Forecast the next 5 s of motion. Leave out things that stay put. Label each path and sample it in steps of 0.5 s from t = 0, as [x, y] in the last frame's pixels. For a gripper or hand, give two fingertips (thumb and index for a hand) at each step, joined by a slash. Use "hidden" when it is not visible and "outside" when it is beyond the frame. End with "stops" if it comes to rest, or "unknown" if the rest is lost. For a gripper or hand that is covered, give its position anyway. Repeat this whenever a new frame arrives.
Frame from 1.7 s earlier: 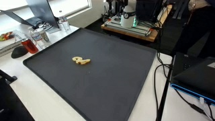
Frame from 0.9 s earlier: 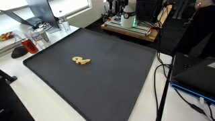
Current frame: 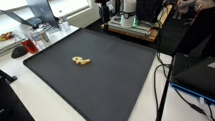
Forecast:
operator's hand: [180, 2]/[178, 5] [178, 11]/[173, 16] outside outside outside outside outside outside outside outside outside
gripper: [103, 23]/[106, 29] [89, 35]/[89, 42] [85, 45]/[83, 54] [85, 46]/[83, 55] [84, 49]/[82, 58] [83, 54]/[82, 62] [83, 59]/[82, 63] [82, 59]/[82, 63] [82, 61]/[82, 61] stops

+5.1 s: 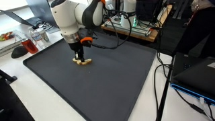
gripper: [83, 61]/[83, 61] [83, 61]/[83, 61] [83, 60]/[83, 61] [83, 57]/[82, 63] [82, 54]/[80, 63] [85, 52]/[84, 63] [92, 49]/[89, 61] [97, 53]/[91, 65] [97, 56]/[88, 66] [95, 56]/[85, 64] [95, 54]/[85, 62]

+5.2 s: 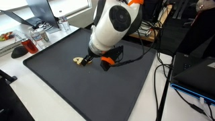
gripper: [94, 54]/[85, 63] [84, 46]/[77, 57] [81, 42]/[77, 53] [76, 38]/[73, 49] [72, 43]/[68, 52] [70, 47]/[66, 54] [66, 51]/[62, 56] [70, 48]/[65, 52] [77, 43]/[74, 45] [85, 40]/[83, 41] [92, 37]/[94, 39]

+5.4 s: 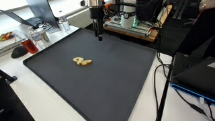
gripper: [97, 37]/[100, 41] [99, 31]/[102, 37] [109, 29]/[113, 39] [96, 44]/[97, 55] [91, 53]/[90, 63] [88, 57]/[88, 66] [85, 59]/[85, 67] [85, 61]/[85, 65] [87, 64]/[87, 65] stops

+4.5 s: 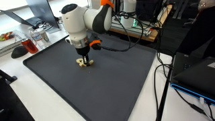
gripper: [88, 64]/[88, 65] [89, 64]/[89, 65] [88, 64]/[89, 65] [88, 63]/[89, 64] [88, 62]/[88, 65] [86, 56]/[87, 63] [89, 50]/[90, 61] [97, 49]/[97, 61] [105, 54]/[101, 65] [105, 53]/[100, 65] [94, 49]/[89, 63]

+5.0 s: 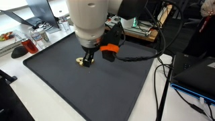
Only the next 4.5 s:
operator's hand: outside [205, 13]/[206, 22] [182, 10]/[184, 19] [170, 6]/[170, 14] outside outside outside outside outside outside
gripper: [94, 49]/[89, 63] [78, 49]/[75, 64] [73, 47]/[71, 60] [70, 48]/[67, 59] [68, 50]/[64, 58] [62, 52]/[58, 58] [62, 54]/[61, 58] [64, 52]/[61, 56] [69, 51]/[66, 52] [80, 47]/[78, 46]

